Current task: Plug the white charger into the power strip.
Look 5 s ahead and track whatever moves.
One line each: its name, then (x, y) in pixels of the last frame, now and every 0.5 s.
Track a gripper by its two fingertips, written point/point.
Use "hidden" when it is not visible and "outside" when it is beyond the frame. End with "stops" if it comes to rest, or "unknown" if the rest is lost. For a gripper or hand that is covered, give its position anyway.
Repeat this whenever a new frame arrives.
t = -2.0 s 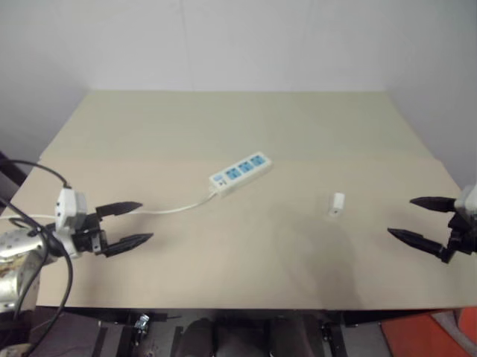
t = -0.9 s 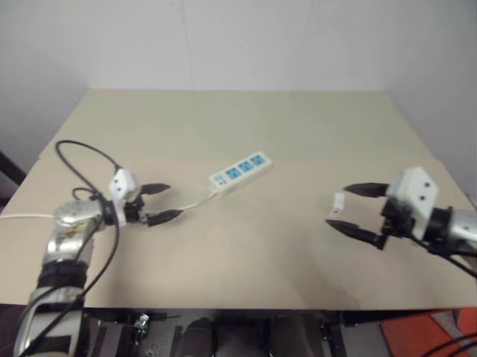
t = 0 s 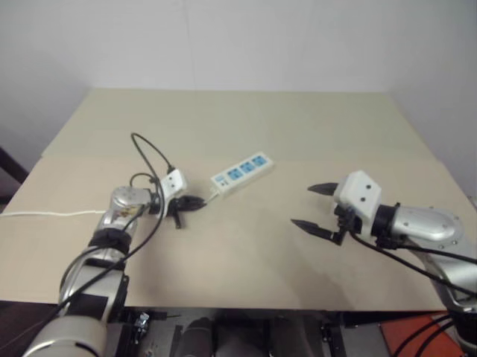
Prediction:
white power strip with blue sockets: (242, 174) (218, 195) (220, 196) (220, 195) (223, 195) (228, 198) (243, 214) (248, 216) (248, 217) stops
left gripper: (205, 200)/(207, 204) (178, 228)/(180, 231) (177, 204)/(190, 222) (184, 196)/(201, 219) (194, 195)/(208, 215) (203, 198)/(214, 217) (215, 209)/(223, 232) (219, 211)/(227, 234) (220, 212)/(228, 235) stops
right gripper: (306, 189)/(291, 220) (303, 201)/(288, 231) (302, 202)/(287, 232) (303, 200)/(287, 230) (307, 203)/(291, 231) (314, 201)/(305, 229) (332, 198)/(352, 223) (326, 215)/(352, 225) (325, 214)/(348, 221) (325, 212)/(344, 217) (323, 206)/(336, 211)

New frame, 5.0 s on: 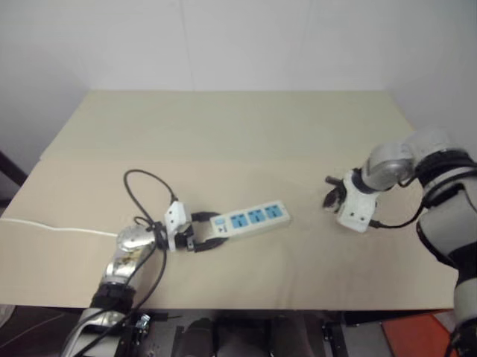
white power strip with blue sockets: (250, 219) (263, 228) (264, 233) (264, 233) (264, 233) (264, 234) (264, 234) (263, 234) stops
white charger: (332, 203) (306, 177) (265, 204) (259, 208) (253, 212) (251, 213) (251, 214) (251, 217) (249, 218) stops
left gripper: (221, 214)/(229, 238) (234, 214)/(236, 241) stops
right gripper: (323, 206)/(336, 211) (297, 168)/(295, 182) (256, 194)/(253, 208) (250, 198)/(247, 211) (245, 203)/(241, 215) (244, 202)/(241, 216) (244, 205)/(241, 217) (244, 208)/(241, 220) (242, 209)/(239, 221) (243, 210)/(237, 225) (246, 212)/(238, 237)

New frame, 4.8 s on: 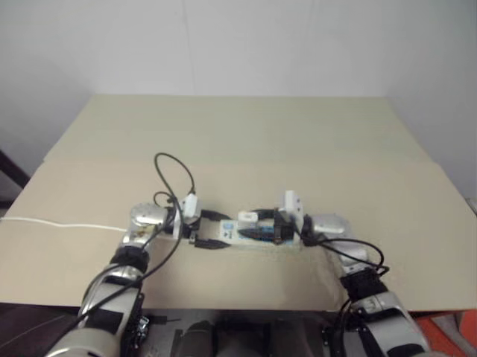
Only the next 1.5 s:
left gripper: (231, 219)/(231, 245) (239, 213)/(238, 245) (171, 205)/(170, 240) (155, 214)/(157, 248)
right gripper: (247, 213)/(237, 231) (245, 212)/(239, 245) (312, 219)/(310, 253) (347, 225)/(346, 261)

